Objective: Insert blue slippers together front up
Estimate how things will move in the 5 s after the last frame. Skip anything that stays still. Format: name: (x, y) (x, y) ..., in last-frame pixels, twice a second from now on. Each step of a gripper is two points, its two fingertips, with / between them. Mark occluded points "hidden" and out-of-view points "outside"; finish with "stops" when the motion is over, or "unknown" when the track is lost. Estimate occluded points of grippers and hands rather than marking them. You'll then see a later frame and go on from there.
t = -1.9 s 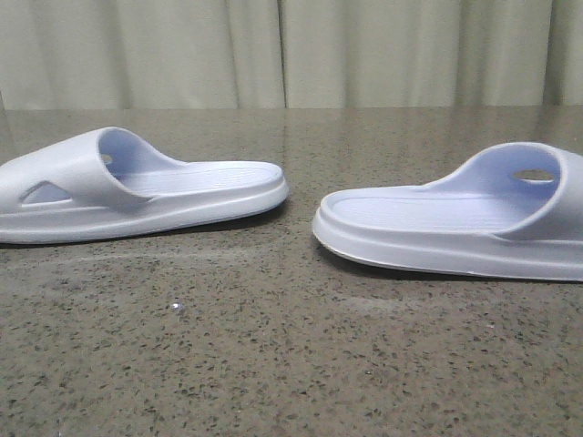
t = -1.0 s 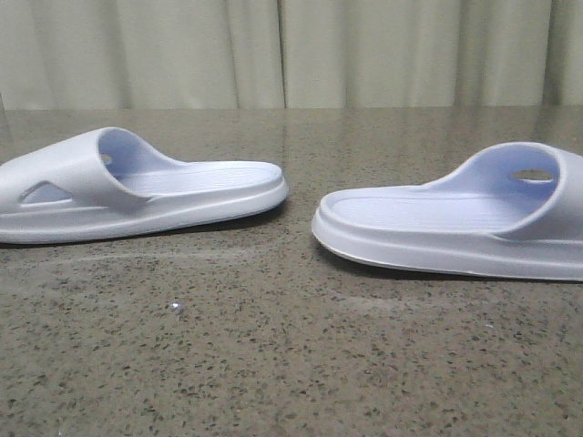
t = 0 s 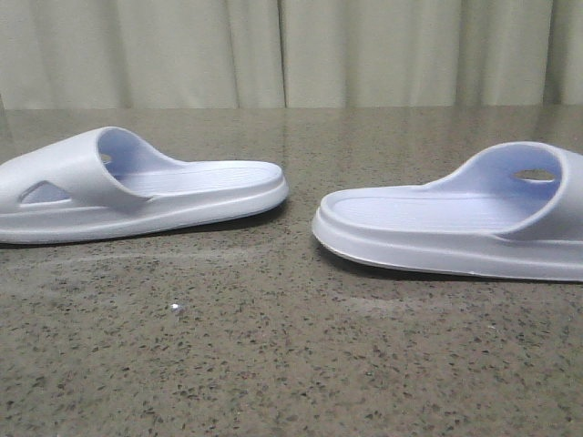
pale blue slipper: (129, 193) (129, 193) (129, 193) (129, 193) (129, 193) (129, 193) (129, 193) (129, 193) (129, 193) (129, 193) (129, 177)
pale blue slipper: (468, 222) (468, 222) (468, 222) (468, 222) (468, 222) (468, 222) (466, 222) (462, 220) (460, 219) (460, 219) (462, 208)

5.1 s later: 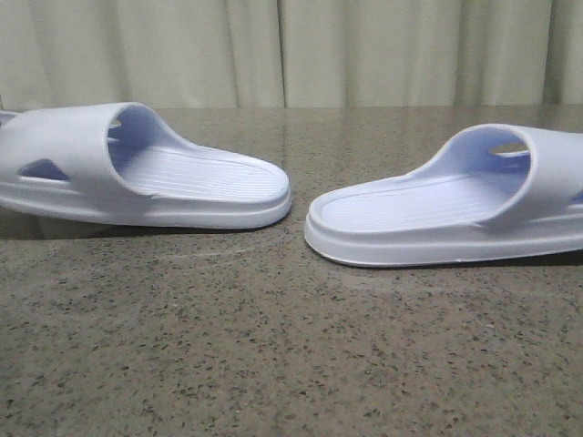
pale blue slipper: (129, 173) (98, 138) (139, 87) (180, 36) (196, 15) (136, 60) (122, 56) (137, 36) (121, 58) (127, 91) (132, 102)
pale blue slipper: (463, 206) (472, 98) hidden hidden (383, 0) (269, 19) (251, 25) (252, 25) (240, 57) (248, 84) (251, 93)
right gripper: outside outside outside outside outside outside (405, 6)/(416, 24) (395, 29)/(405, 50) (368, 74)/(378, 95) (371, 86)/(382, 106) (383, 79)/(394, 99)

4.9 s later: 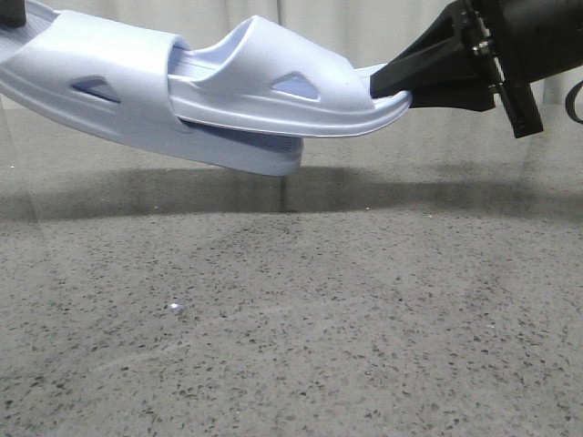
pale blue slipper: (132, 98) (132, 118) (136, 179) (138, 202) stops
pale blue slipper: (248, 87) (264, 114) (250, 154) (237, 149) stops
left gripper: (20, 22)/(5, 46) (4, 55)/(0, 80) outside outside outside outside outside outside outside outside outside
right gripper: (372, 86)/(383, 106) (430, 47)/(438, 75) (474, 63)/(483, 88) (475, 66)/(485, 90) outside outside outside outside outside outside outside

